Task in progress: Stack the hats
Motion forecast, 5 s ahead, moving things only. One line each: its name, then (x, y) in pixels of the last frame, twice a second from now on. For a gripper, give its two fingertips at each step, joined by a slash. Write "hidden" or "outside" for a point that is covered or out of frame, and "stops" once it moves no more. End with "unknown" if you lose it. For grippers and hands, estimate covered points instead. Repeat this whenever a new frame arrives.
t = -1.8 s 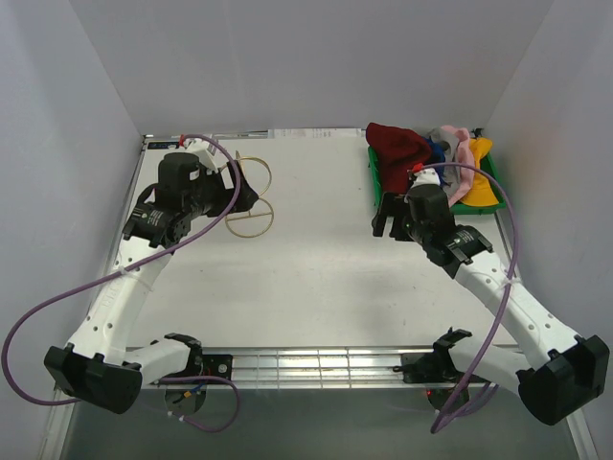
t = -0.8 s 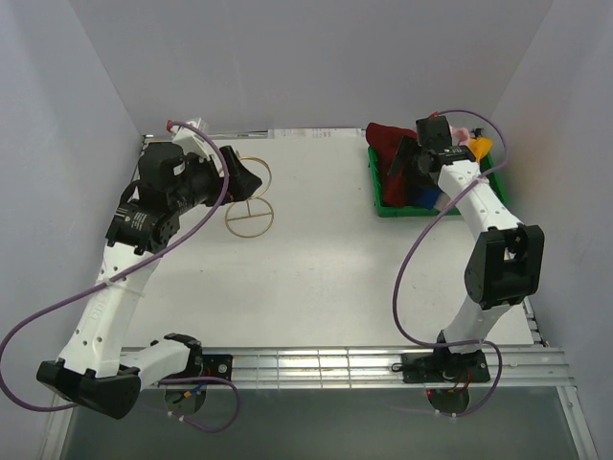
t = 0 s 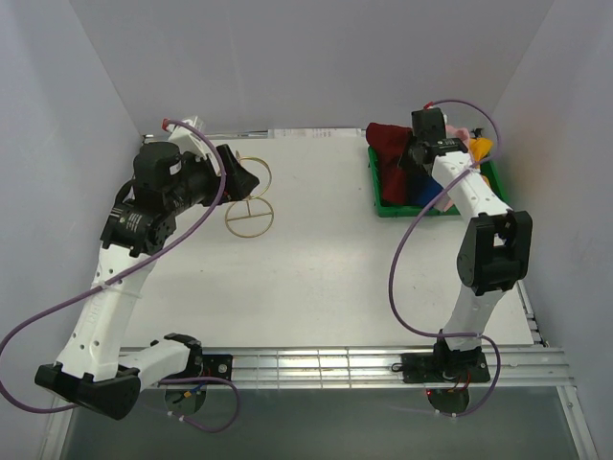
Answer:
dark red bucket hat: (397, 161) (382, 127) (330, 110) (258, 111) (238, 125) (234, 141) (240, 175) (241, 182) (244, 185) (248, 188) (251, 191)
robot's left gripper: (229, 183)/(257, 179) (230, 178)/(258, 173) (218, 163)/(245, 157) (189, 160)/(214, 153) (187, 164)/(212, 155) (184, 164)/(211, 155) (185, 167)/(211, 158) (191, 178)/(218, 168) (196, 179)/(224, 169) (204, 176)/(232, 165) (214, 165)/(242, 155)
robot's right gripper: (405, 167)/(405, 167) (403, 111)/(403, 111) (336, 101)/(336, 101) (256, 101)/(256, 101) (235, 116)/(235, 116) (227, 132)/(227, 132) (241, 170)/(241, 170) (239, 182)/(239, 182) (243, 197)/(244, 196) (244, 201)/(253, 195) (266, 196)/(279, 191)

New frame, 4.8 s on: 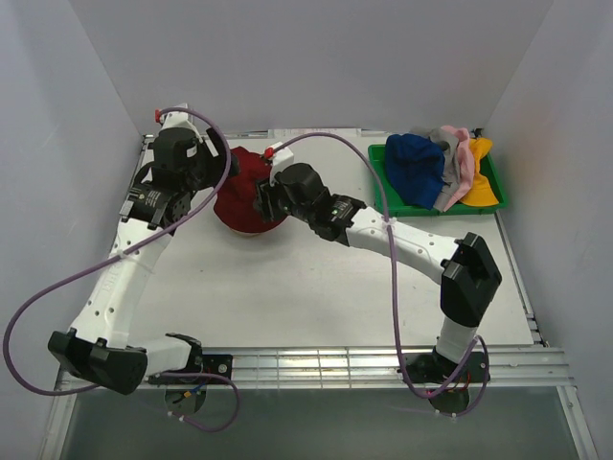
robot's left gripper: (207, 168)/(236, 158) (224, 162)/(251, 153) (225, 160)/(252, 153) (226, 161)/(254, 155) (223, 152)/(254, 146) (230, 137)/(262, 131) (246, 142)/(274, 135) (252, 153)/(279, 146) stops
robot's right gripper: (255, 203)/(268, 197) (280, 183)/(293, 181) (278, 204)/(287, 204) (283, 207)/(288, 208) (287, 213)/(293, 213) (322, 179)/(337, 180) (411, 153)/(431, 159) (420, 157)/(438, 161) (425, 150)/(443, 152) (428, 150)/(446, 152) (427, 158)/(433, 159)

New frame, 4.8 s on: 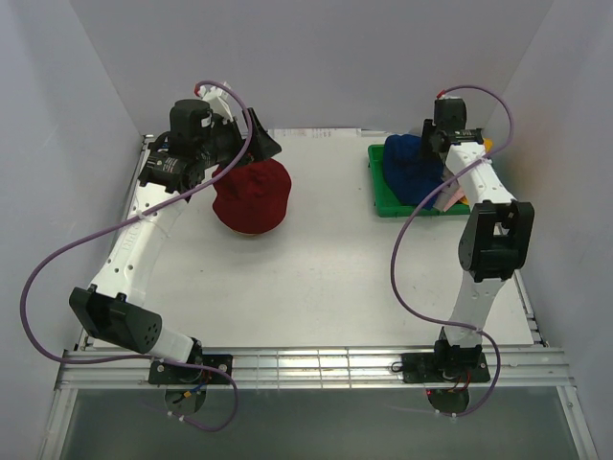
blue bucket hat: (413, 170) (409, 165) (393, 152) (366, 136) (339, 121) (326, 117) (323, 124) (302, 132) (277, 141) (264, 148) (265, 145)
robot's left gripper: (254, 154)/(280, 148) (253, 159)/(279, 152) (256, 164)/(280, 157) (261, 166)/(283, 157) (280, 148)/(293, 139) (291, 140)/(298, 131) (301, 139)/(305, 132) (283, 131)/(283, 131) (253, 135)/(253, 135) (232, 137)/(232, 137) (231, 139)/(231, 139)
robot's right gripper: (426, 156)/(438, 157) (424, 157)/(424, 157) (413, 109)/(413, 109) (365, 95)/(365, 95) (344, 79)/(344, 79) (336, 78)/(336, 78) (329, 84)/(329, 84) (326, 104)/(326, 104) (298, 128)/(298, 128) (287, 131)/(287, 131) (289, 127)/(289, 127)

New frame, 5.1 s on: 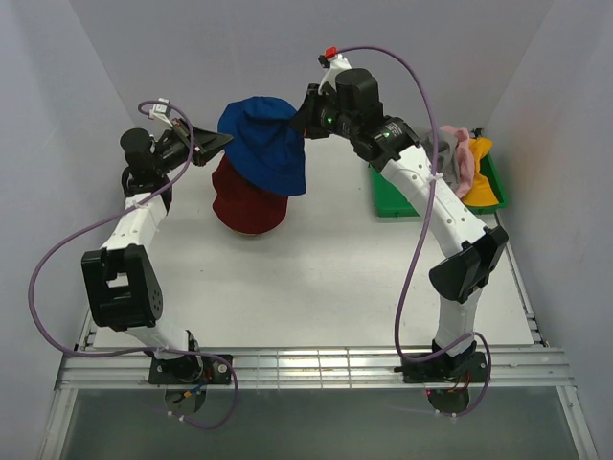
blue bucket hat: (265, 145) (269, 149) (257, 160) (249, 163) (244, 168) (242, 175) (242, 180) (243, 184) stops
robot's left gripper: (232, 137)/(232, 137) (233, 137)/(233, 137) (218, 150)/(218, 150) (209, 152)/(209, 152) (201, 162)/(201, 162) (201, 171)/(201, 171) (203, 180)/(203, 180) (205, 188)/(205, 188) (206, 191)/(206, 191) stops
robot's right gripper: (291, 122)/(291, 122) (294, 122)/(294, 122) (274, 140)/(274, 140) (270, 138)/(270, 138) (259, 145)/(259, 145) (254, 155)/(254, 155) (251, 159)/(252, 159) (247, 165)/(255, 162) (265, 158)/(281, 156) (285, 143)/(296, 148) (284, 174)/(293, 180)

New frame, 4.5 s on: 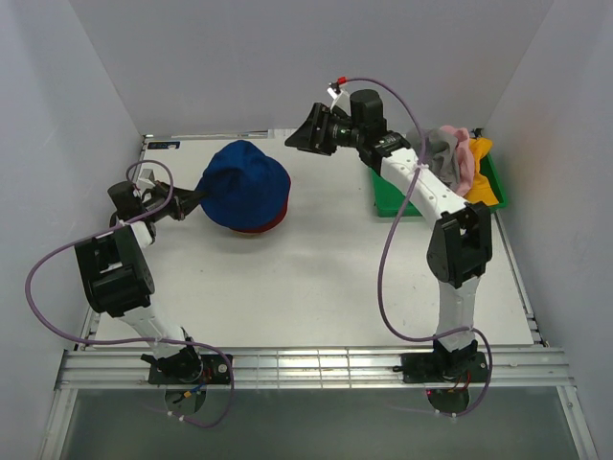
robot's left gripper: (206, 193)/(206, 193) (206, 194)/(206, 194) (206, 195)/(206, 195) (206, 195)/(206, 195) (206, 195)/(206, 195) (206, 195)/(206, 195) (207, 197)/(207, 197) (211, 205)/(211, 205) (210, 210)/(210, 202) (204, 208)/(207, 196) (202, 198)/(204, 185)
robot's right gripper: (285, 144)/(295, 148) (284, 174)/(293, 180) (284, 176)/(291, 183) (283, 175)/(290, 182) (280, 179)/(286, 186) (282, 182)/(282, 182) (286, 185)/(286, 185) (288, 187)/(288, 187) stops

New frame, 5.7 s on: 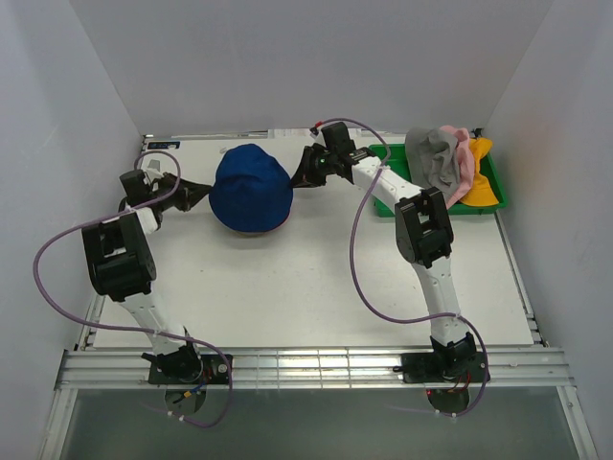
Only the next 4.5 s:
robot's left gripper: (212, 187)/(212, 187) (215, 195)/(215, 195) (205, 205)/(206, 199) (198, 195)/(198, 183) (210, 192)/(210, 181) (210, 192)/(210, 183) (213, 190)/(213, 190) (217, 199)/(217, 199) (218, 201)/(218, 201) (214, 204)/(215, 194)

